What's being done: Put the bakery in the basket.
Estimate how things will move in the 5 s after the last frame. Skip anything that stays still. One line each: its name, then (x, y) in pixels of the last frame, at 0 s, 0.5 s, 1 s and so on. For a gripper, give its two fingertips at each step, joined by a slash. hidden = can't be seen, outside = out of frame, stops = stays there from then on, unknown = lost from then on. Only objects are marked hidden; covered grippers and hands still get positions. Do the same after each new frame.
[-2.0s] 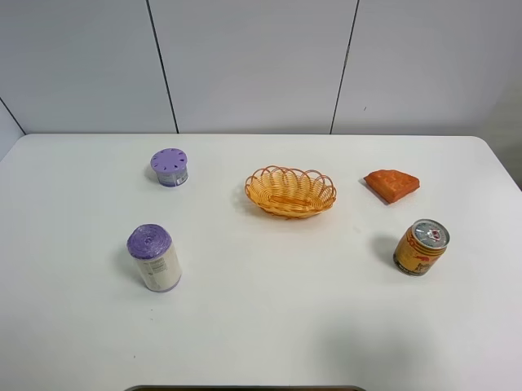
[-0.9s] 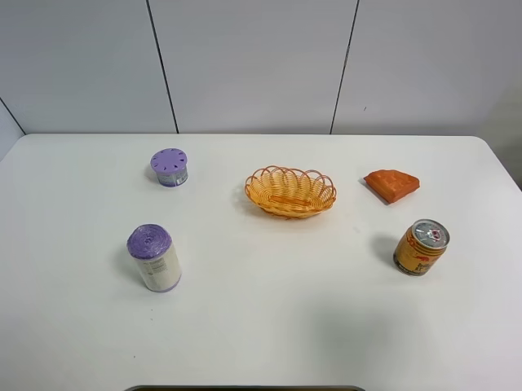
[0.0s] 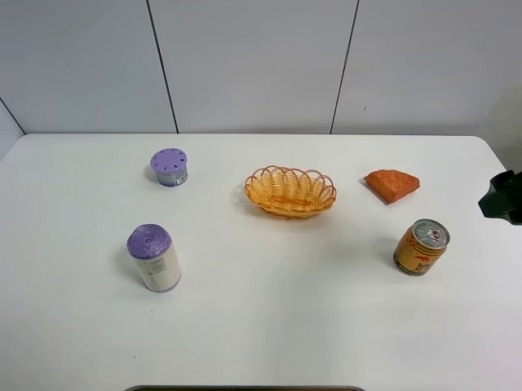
orange-brown waffle wedge: (392, 185) (392, 185) (392, 185) (392, 185) (392, 185) (392, 185) (392, 185) (390, 185) (392, 177) (397, 146) (358, 127)
black robot gripper: (483, 210)/(493, 182) (457, 178)/(461, 151) (432, 168)/(432, 142) (405, 171)/(403, 147) (388, 182)/(386, 160) (379, 192)/(379, 170) (377, 200)/(379, 178) (381, 199)/(379, 177) (382, 191)/(381, 169) (382, 159)/(382, 137) (340, 141)/(338, 118)

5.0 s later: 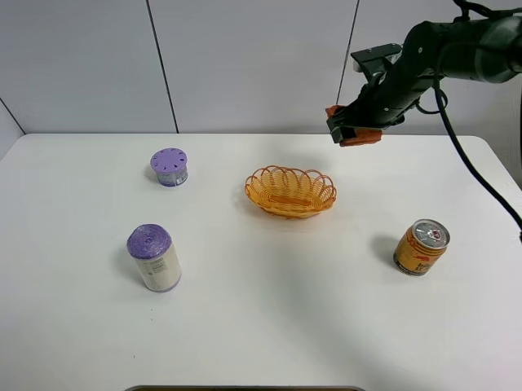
orange-brown waffle wedge: (354, 125) (311, 129) (301, 147) (297, 157) (292, 167) (287, 175) (284, 178) (282, 189) stops
black robot gripper: (336, 139)/(334, 116) (291, 141)/(287, 119) (281, 158)/(273, 138) (279, 168)/(271, 151) (274, 178)/(266, 161) (270, 187)/(261, 170) (267, 188)/(259, 172) (264, 186)/(259, 164) (265, 159)/(261, 135) (305, 107)/(293, 85) (384, 40)/(355, 28)

